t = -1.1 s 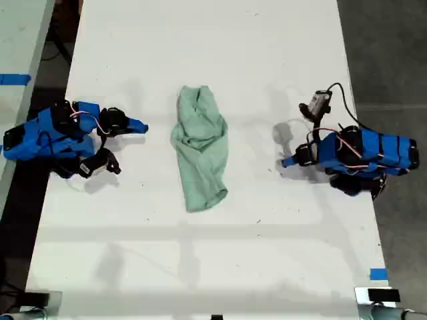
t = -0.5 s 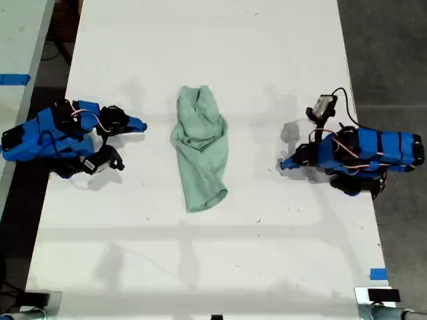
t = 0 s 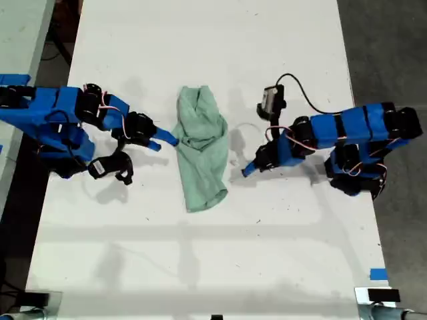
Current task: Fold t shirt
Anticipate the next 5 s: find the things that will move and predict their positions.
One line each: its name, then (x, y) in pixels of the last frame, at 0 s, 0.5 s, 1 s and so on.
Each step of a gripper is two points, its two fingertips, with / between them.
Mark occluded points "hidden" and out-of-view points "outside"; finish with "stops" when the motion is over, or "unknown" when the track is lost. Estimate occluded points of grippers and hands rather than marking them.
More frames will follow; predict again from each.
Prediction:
green t-shirt: (200, 147) (200, 147) (200, 147) (200, 148) (197, 153) (194, 158) (193, 152) (193, 144) stops
robot's left gripper: (168, 147)/(178, 144) (192, 195)/(203, 197) (199, 200)/(200, 200) (197, 201)/(197, 201) (196, 203)/(196, 203) (182, 215)/(183, 215) (179, 144)/(179, 144) (164, 86)/(178, 82) (119, 81)/(119, 81) (138, 155)/(138, 155) (142, 169)/(142, 169)
robot's right gripper: (259, 169)/(248, 170) (237, 173)/(225, 176) (233, 185)/(221, 189) (230, 183)/(217, 187) (220, 182)/(217, 184) (219, 214)/(219, 215) (216, 145)/(215, 145) (244, 95)/(229, 98) (284, 134)/(283, 134) (298, 174)/(297, 174) (295, 191)/(293, 193)

